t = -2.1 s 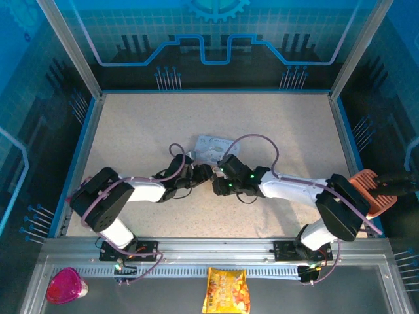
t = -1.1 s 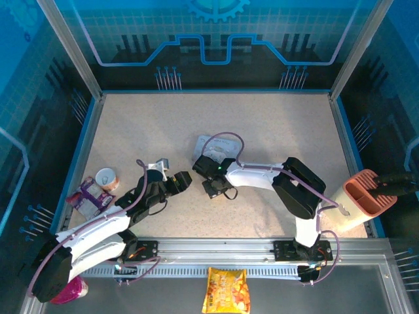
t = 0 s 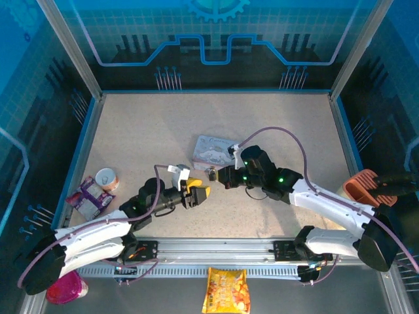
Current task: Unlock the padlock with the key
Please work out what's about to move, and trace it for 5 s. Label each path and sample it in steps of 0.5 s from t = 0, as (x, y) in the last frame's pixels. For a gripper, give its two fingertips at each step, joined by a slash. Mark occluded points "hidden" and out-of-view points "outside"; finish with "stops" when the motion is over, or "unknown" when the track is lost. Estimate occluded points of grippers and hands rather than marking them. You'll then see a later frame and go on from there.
small silver key: (212, 183) (212, 183) (212, 183) (212, 183) (213, 183) (225, 180) (226, 188) (228, 196) (228, 200) (228, 200) (231, 194)
robot's left gripper: (202, 182)/(210, 188) (210, 181)/(214, 189) (217, 186)/(219, 190) (219, 187)/(220, 189) (220, 188)/(220, 188) (224, 185)/(224, 185) (223, 200)/(223, 200) (223, 203)/(223, 203) stops
robot's right gripper: (218, 174)/(218, 174) (217, 176)/(218, 176) (217, 177)/(217, 177) (217, 177)/(217, 177) (220, 176)/(222, 176) (239, 185)/(247, 179) (232, 197)/(236, 187) (229, 201)/(230, 195) stops

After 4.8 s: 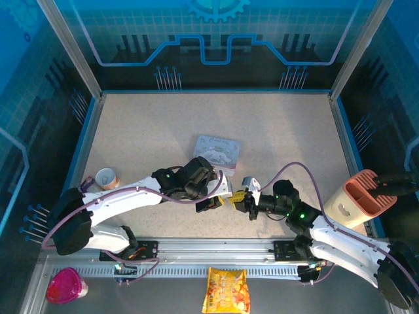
light blue cartoon tin box: (216, 154) (216, 154) (216, 154) (216, 154) (217, 154) (217, 154) (217, 155) (218, 160) (220, 161) (222, 161) (224, 162)
small black padlock: hidden (213, 173) (213, 173) (213, 173) (213, 173) (214, 172) (214, 170) (221, 171) (224, 172) (226, 172) (228, 173)
small silver key: (228, 200) (234, 187) (237, 181) (238, 180) (240, 179) (241, 180) (243, 186) (237, 189) (237, 187) stops
robot's left gripper: (222, 203)/(222, 203) (216, 187)/(219, 195) (196, 172)/(206, 174) (200, 175)/(211, 175) (207, 172)/(216, 172) (213, 171)/(216, 171) (215, 171)/(217, 170) (221, 175)/(222, 174) (225, 176)/(226, 175) (228, 175)/(229, 174) (230, 175)/(230, 174)
robot's right gripper: (230, 199)/(230, 198) (233, 191)/(233, 191) (240, 184)/(241, 184) (244, 181)/(244, 181) (244, 181)/(244, 181) (246, 181)/(246, 181) (246, 188)/(247, 188) (241, 191)/(242, 191) (241, 188)/(241, 188) stops

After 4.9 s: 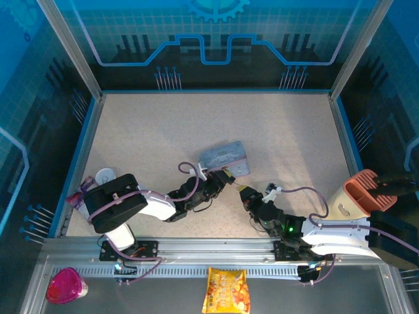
small silver key: (238, 184) (238, 184) (237, 183) (236, 181) (235, 179) (236, 177) (235, 175) (233, 178) (235, 179) (234, 181) (229, 185)
robot's right gripper: (241, 187)/(242, 187) (241, 187)/(241, 187) (242, 184)/(242, 184) (240, 183)/(240, 183) (238, 182)/(238, 182) (239, 177)/(239, 177) (238, 177)/(238, 177) (233, 181)/(233, 181) (237, 181)/(237, 181) (243, 180)/(247, 186) (226, 194)/(233, 188)

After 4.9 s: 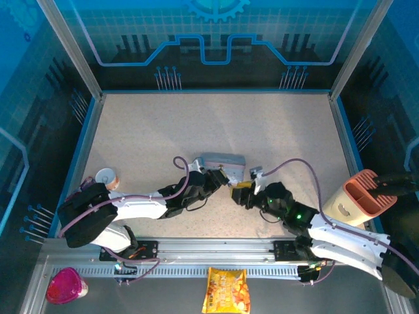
small black padlock: (223, 172) (219, 174) (215, 176) (215, 176) (215, 177) (216, 178) (221, 182) stops
small silver key: (230, 185) (225, 187) (220, 188) (220, 188) (221, 187) (222, 187) (226, 191) (222, 194) hidden hidden hidden
robot's left gripper: (223, 175)/(224, 174) (215, 178)/(216, 177) (213, 179)/(215, 178) (214, 179)/(215, 179) (213, 179)/(215, 179) (215, 180)/(216, 179) (205, 183)/(213, 178) (186, 166)/(201, 161) (193, 163)/(209, 162) stops
robot's right gripper: (232, 187)/(238, 185) (222, 197)/(228, 190) (218, 196)/(223, 189) (219, 191)/(222, 187) (220, 190)/(220, 189) (221, 191)/(221, 191) (227, 193)/(227, 193) (225, 193)/(230, 192) (220, 188)/(229, 186) (216, 190)/(225, 188) (218, 189)/(223, 188)

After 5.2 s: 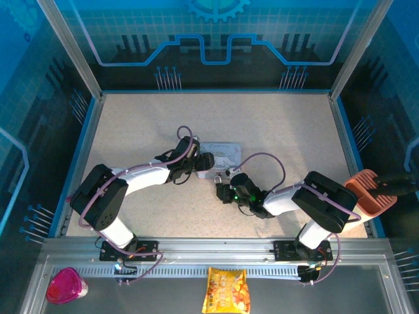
light blue cartoon tin box: (219, 160) (220, 160) (222, 159) (224, 157) (226, 156) (228, 155) stops
small black padlock: (219, 184) (224, 182) (229, 180) (234, 176) hidden hidden hidden hidden hidden hidden hidden
robot's left gripper: (196, 162)/(210, 160) (196, 162)/(209, 159) (200, 167)/(212, 163) (204, 171)/(217, 167) (208, 171)/(220, 167) (210, 170)/(223, 167) (212, 170)/(224, 167) (213, 170)/(225, 166) (215, 170)/(228, 166) (216, 170)/(229, 166) (213, 171)/(228, 169)
robot's right gripper: (218, 188)/(222, 188) (223, 187)/(224, 186) (229, 186)/(230, 186) (233, 180)/(235, 180) (236, 176)/(237, 176) (238, 170)/(239, 171) (243, 172)/(244, 173) (244, 170)/(245, 171) (245, 168)/(246, 169) (249, 164)/(250, 165) (255, 170)/(256, 171)

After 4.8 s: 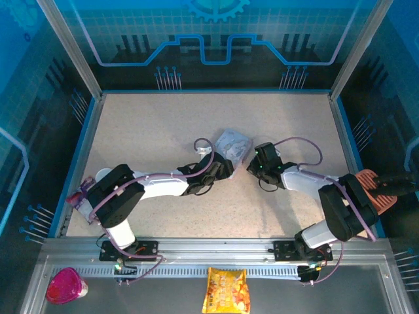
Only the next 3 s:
small black padlock: hidden (251, 184) (252, 190) (253, 196) stops
robot's left gripper: (216, 169)/(229, 166) (198, 171)/(215, 172) (169, 174)/(187, 175) (158, 172)/(179, 173) (148, 160)/(173, 162) (139, 148)/(163, 150) (133, 147)/(156, 147)
robot's right gripper: (253, 167)/(254, 168) (253, 185)/(254, 185) (253, 200)/(254, 200) (251, 202)/(261, 202) (255, 175)/(271, 173) (276, 162)/(300, 158) (274, 152)/(298, 149)

